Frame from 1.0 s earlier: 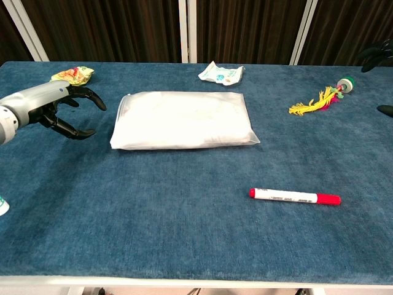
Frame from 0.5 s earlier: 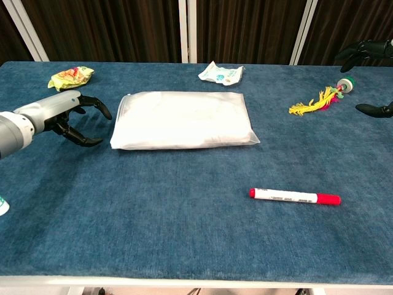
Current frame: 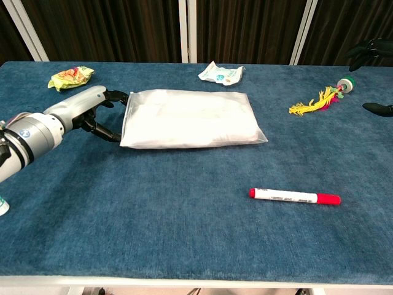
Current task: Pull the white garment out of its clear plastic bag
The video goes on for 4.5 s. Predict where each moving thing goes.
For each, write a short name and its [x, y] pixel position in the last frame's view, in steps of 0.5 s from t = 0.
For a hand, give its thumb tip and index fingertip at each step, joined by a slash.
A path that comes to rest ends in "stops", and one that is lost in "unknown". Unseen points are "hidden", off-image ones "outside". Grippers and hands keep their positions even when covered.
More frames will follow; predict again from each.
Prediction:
white folded garment: [191, 120] [193, 120] [196, 121] [200, 125] [201, 129] [201, 131] [189, 127] [139, 129] [107, 136] [101, 141]
clear plastic zip bag: [191, 120] [193, 120] [196, 121] [200, 125] [201, 129] [201, 131] [211, 125] [263, 118] [298, 119] [297, 125]
left robot hand: [122, 139]/[131, 105] [125, 143]/[136, 106] [129, 141]/[139, 107] [136, 143]/[141, 113] [140, 147]/[141, 119] [140, 149]/[142, 121] [120, 143]/[131, 116] [62, 130]/[82, 103] [29, 123]/[44, 86] [29, 125]/[36, 77]
right robot hand: [362, 105]/[350, 70] [364, 109]/[351, 74] [352, 110]/[340, 79] [314, 128]/[305, 105] [282, 139]/[279, 126] [272, 139]/[273, 127] [285, 125]/[289, 115] [342, 107]/[346, 97] [387, 110]/[387, 87] [392, 120]/[386, 77]

